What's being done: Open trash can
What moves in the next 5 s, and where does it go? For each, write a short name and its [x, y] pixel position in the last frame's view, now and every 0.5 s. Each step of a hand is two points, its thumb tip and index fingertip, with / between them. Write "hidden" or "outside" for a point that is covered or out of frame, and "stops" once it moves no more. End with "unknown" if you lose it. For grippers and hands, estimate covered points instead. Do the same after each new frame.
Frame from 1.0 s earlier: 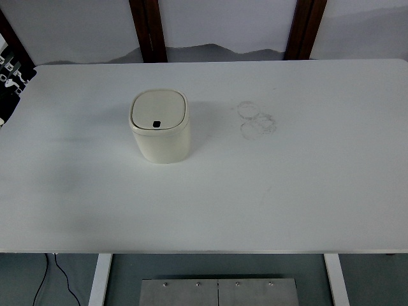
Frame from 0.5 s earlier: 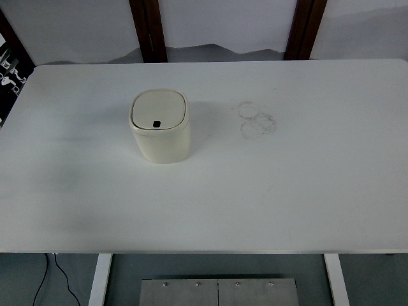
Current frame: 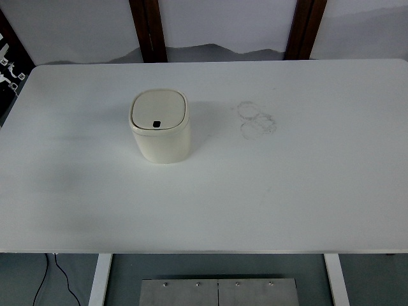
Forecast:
left robot hand: [29, 69]/[18, 56] [29, 69]/[18, 56] [20, 61]/[11, 46] [18, 60]/[10, 42] [32, 54]/[25, 39] [63, 39]/[53, 24] [134, 50]/[126, 19] [149, 67]/[153, 28] [181, 98]/[189, 61] [164, 118]/[172, 83] [155, 133]/[163, 99]

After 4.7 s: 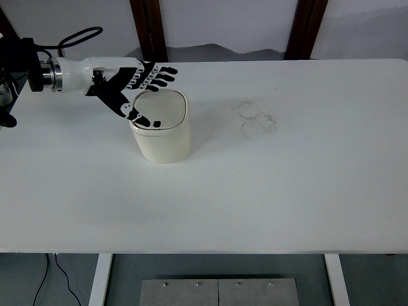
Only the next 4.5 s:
small cream trash can with hinged lid: [160, 126] [160, 126] [160, 126] [161, 126] [162, 123] [164, 116] [164, 113] stops
left robot hand: [149, 124]/[157, 90] [159, 138]/[166, 105] [155, 148]/[164, 114] [148, 156]/[160, 122] [145, 140]/[158, 106] [147, 109]/[157, 73] [130, 78]/[136, 45] [90, 46]/[86, 26] [50, 14]/[37, 7] [27, 12]/[20, 2]

